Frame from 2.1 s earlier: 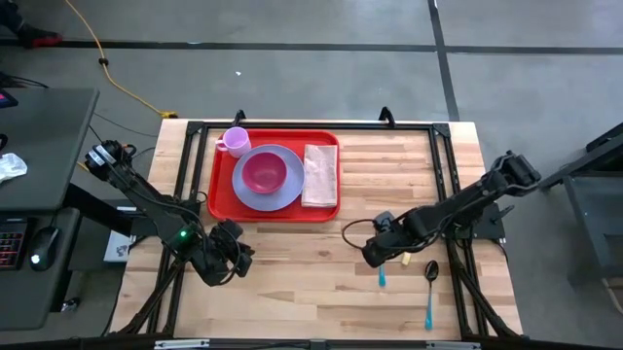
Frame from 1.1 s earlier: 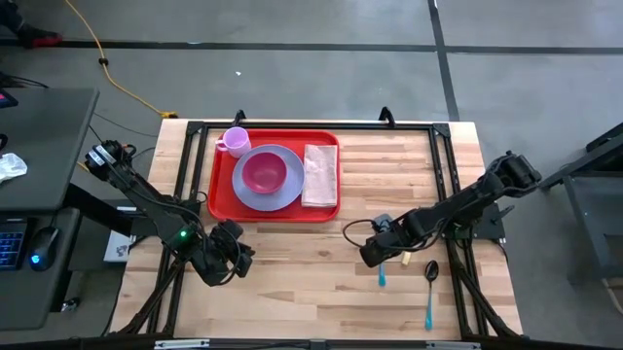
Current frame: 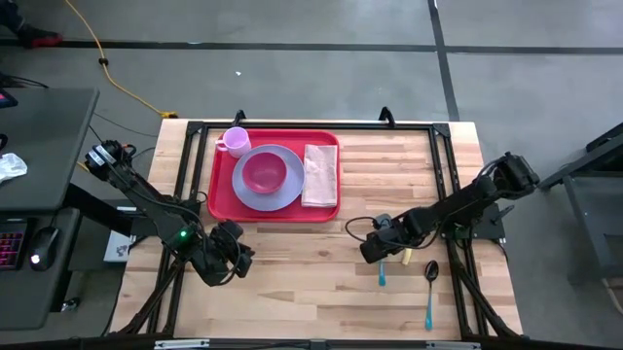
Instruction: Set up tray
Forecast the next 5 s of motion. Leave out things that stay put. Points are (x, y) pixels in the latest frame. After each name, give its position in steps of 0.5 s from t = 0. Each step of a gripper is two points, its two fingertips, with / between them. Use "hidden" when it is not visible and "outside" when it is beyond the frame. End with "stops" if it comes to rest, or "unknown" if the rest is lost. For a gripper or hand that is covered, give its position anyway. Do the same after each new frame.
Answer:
fork with teal handle: (381, 258) (381, 258) (384, 256) (379, 243) (374, 230) (362, 214) (340, 197) (329, 188) (325, 183) (321, 178) (319, 176)
robot's right gripper: (376, 253)/(382, 251) (377, 247)/(380, 246) (378, 244)/(379, 244) (377, 241)/(377, 241) (368, 226)/(368, 226) (357, 207)/(358, 207) (335, 190)/(335, 190) (318, 178)/(318, 178) (319, 165)/(320, 165) stops

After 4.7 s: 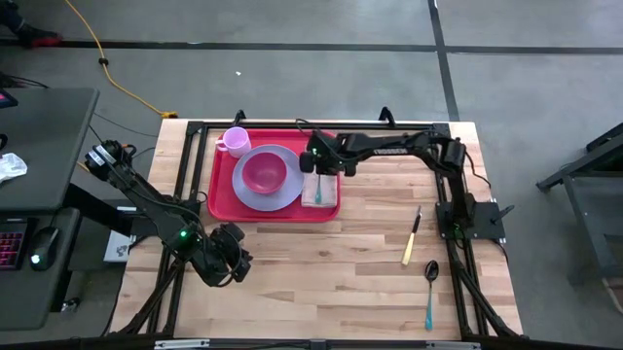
robot's left gripper: (249, 255)/(253, 260) (249, 255)/(253, 260) (249, 255)/(253, 260) (249, 255)/(254, 260) (252, 257)/(256, 262) (250, 256)/(253, 261) (257, 239)/(260, 245) (251, 235)/(253, 240) (244, 226)/(245, 232) stops
robot's right gripper: (317, 171)/(317, 171) (319, 169)/(319, 169) (319, 170)/(319, 170) (322, 166)/(323, 166) (346, 155)/(347, 155) (364, 153)/(364, 152) (398, 175)/(399, 175) (402, 201)/(403, 201) (407, 215)/(408, 215) (417, 235)/(418, 235) (431, 274)/(432, 274)

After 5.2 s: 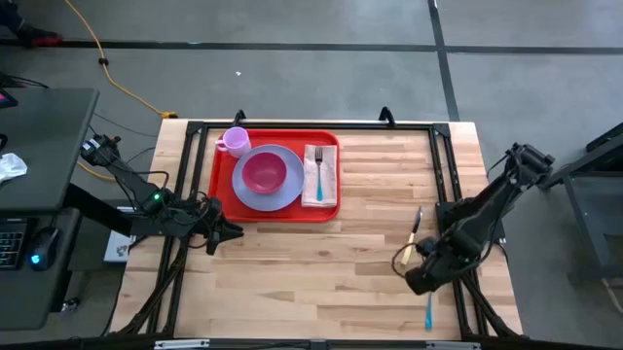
robot's right gripper: (436, 286)/(436, 286) (437, 299)/(438, 298) (433, 299)/(437, 297) (431, 294)/(438, 292) (423, 291)/(431, 288) (422, 295)/(429, 292) (428, 294)/(435, 291) (431, 297)/(439, 294) (429, 300)/(437, 297) (434, 295)/(442, 292) (434, 296)/(442, 293)

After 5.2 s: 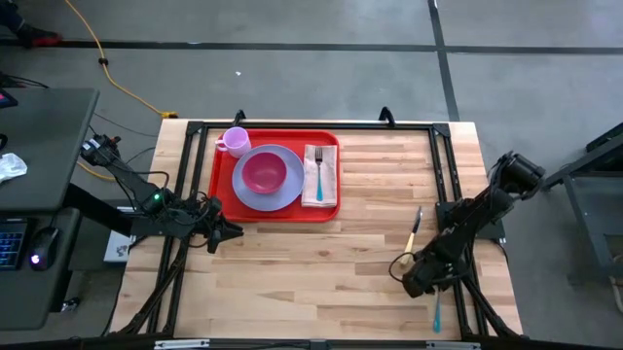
spoon with teal handle: (438, 297) (436, 297) (435, 297) (435, 296) (433, 288) (428, 281) (390, 264) (357, 236) (331, 208) (319, 180) (312, 171)
robot's right gripper: (434, 295)/(441, 292) (428, 295)/(436, 292) (428, 290)/(429, 289) (429, 289)/(430, 289) (429, 287)/(429, 286) (428, 281)/(428, 281) (390, 264)/(390, 264) (353, 232)/(353, 232) (329, 204)/(329, 204) (313, 175)/(313, 175) (308, 160)/(308, 160)

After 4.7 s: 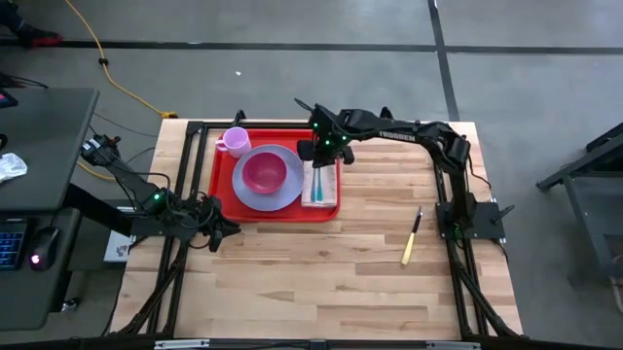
robot's right gripper: (312, 168)/(312, 168) (307, 158)/(307, 158) (306, 163)/(306, 163) (306, 166)/(306, 166) (307, 166)/(307, 166) (306, 165)/(306, 165) (309, 167)/(309, 167) (308, 167)/(308, 167) (307, 167)/(308, 167) (304, 164)/(308, 165) (309, 150)/(312, 151)

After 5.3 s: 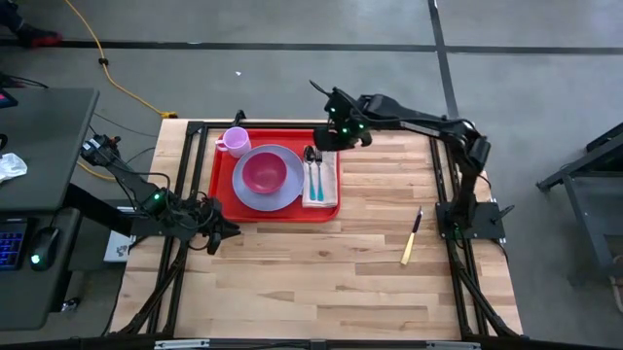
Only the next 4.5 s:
robot's left gripper: (239, 228)/(240, 234) (241, 224)/(241, 231) (234, 218)/(234, 224) stops
robot's right gripper: (325, 150)/(329, 150) (350, 162)/(353, 161) (376, 184)/(381, 183) (380, 205)/(385, 205) (394, 237)/(399, 237) (406, 243)/(410, 243) stops

